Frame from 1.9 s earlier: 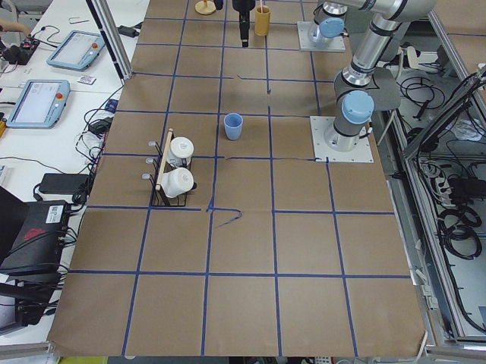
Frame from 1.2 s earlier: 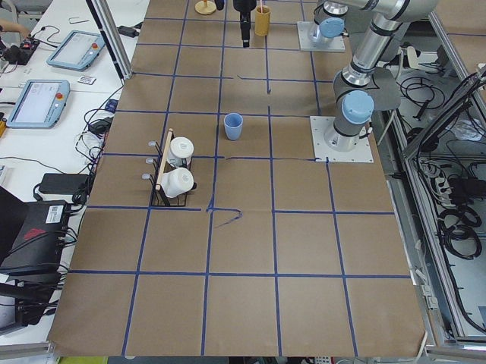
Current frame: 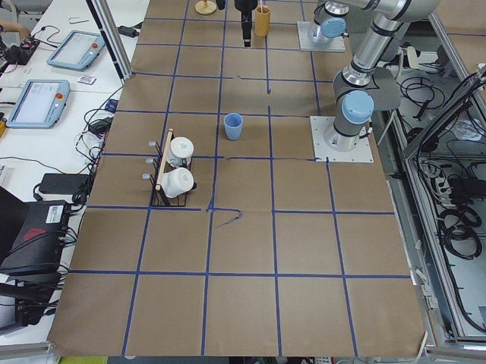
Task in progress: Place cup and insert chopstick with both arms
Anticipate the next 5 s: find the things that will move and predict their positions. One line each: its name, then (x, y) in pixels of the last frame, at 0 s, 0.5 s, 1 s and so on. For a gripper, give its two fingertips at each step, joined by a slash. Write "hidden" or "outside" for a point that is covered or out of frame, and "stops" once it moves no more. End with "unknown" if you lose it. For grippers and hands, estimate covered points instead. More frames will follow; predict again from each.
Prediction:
robot's left gripper: (248, 48)/(247, 33) (249, 48)/(248, 33) (251, 48)/(250, 33) (253, 49)/(252, 34) (254, 49)/(253, 34) (257, 50)/(256, 36) (258, 51)/(257, 36) (259, 54)/(259, 39) (258, 69)/(259, 53) (255, 92)/(258, 77) (242, 115)/(249, 103)

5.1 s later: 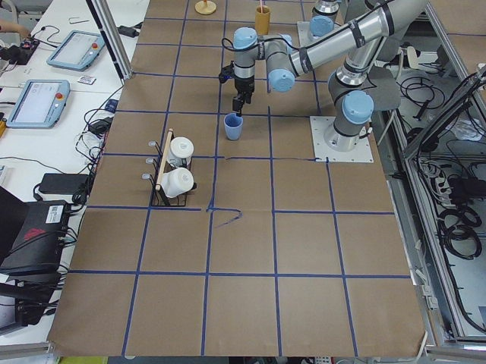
robot's left gripper: (239, 117)/(247, 105) (225, 117)/(238, 108) (225, 119)/(236, 111) (229, 118)/(231, 117) (230, 118)/(230, 117) (225, 117)/(229, 114) (225, 120)/(229, 117) (229, 121)/(232, 118) (228, 123)/(234, 114) (233, 123)/(238, 114) (237, 121)/(237, 120)

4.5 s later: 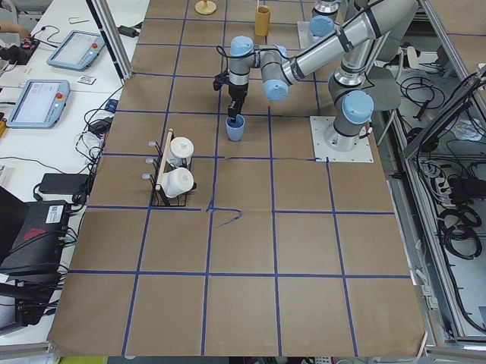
light blue cup: (235, 127) (235, 121) (234, 116) (234, 99) (235, 82) (235, 66) stops
robot's left gripper: (233, 123)/(238, 115) (237, 121)/(237, 120) (236, 110)/(237, 110) (240, 79)/(240, 78) (234, 61)/(234, 60) (235, 62)/(232, 56) (234, 59)/(231, 46) (240, 52)/(242, 41) (253, 42)/(255, 31) (249, 49)/(250, 35) (244, 52)/(244, 37)
robot's right gripper: outside outside outside outside outside outside outside outside outside (251, 9)/(251, 9) (245, 21)/(246, 21)

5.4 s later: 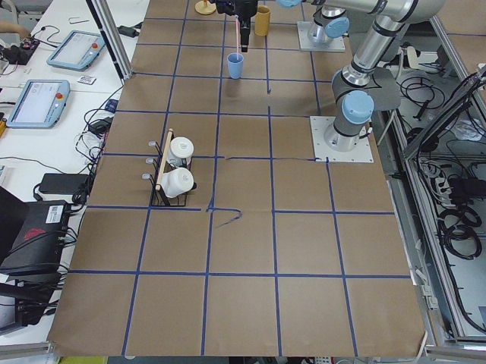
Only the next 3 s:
pink chopstick: (237, 39) (233, 50) (227, 55) stops
robot's right gripper: (244, 26)/(245, 26) (242, 27)/(246, 25) (234, 21)/(248, 14) (233, 7)/outside outside outside outside

